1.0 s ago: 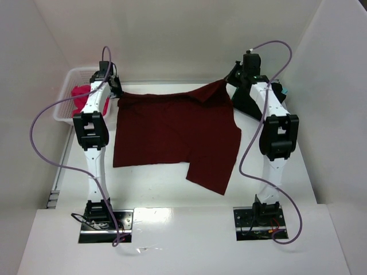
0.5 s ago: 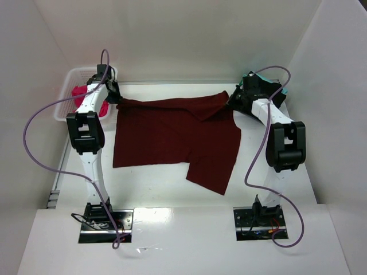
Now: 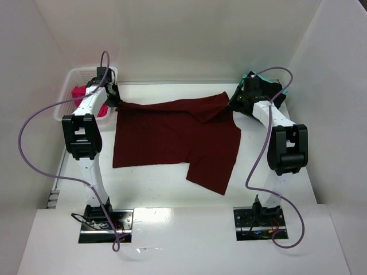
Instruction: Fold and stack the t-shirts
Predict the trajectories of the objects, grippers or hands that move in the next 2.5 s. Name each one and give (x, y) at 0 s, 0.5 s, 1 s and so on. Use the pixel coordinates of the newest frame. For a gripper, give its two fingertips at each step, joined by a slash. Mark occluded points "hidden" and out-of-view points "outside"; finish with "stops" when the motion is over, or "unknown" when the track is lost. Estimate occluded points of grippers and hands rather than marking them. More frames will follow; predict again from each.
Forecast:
dark red t-shirt: (181, 135) (178, 131) (176, 129) (179, 134) (180, 138) (180, 139)
robot's left gripper: (119, 106)/(119, 106) (113, 91)/(113, 91) (115, 82)/(115, 82) (120, 103)/(120, 103) (120, 118)/(120, 118) (113, 116)/(124, 114)
robot's right gripper: (226, 106)/(226, 106) (227, 100)/(227, 100) (227, 80)/(227, 80) (228, 90)/(228, 90) (227, 110)/(227, 110) (223, 111)/(231, 117)

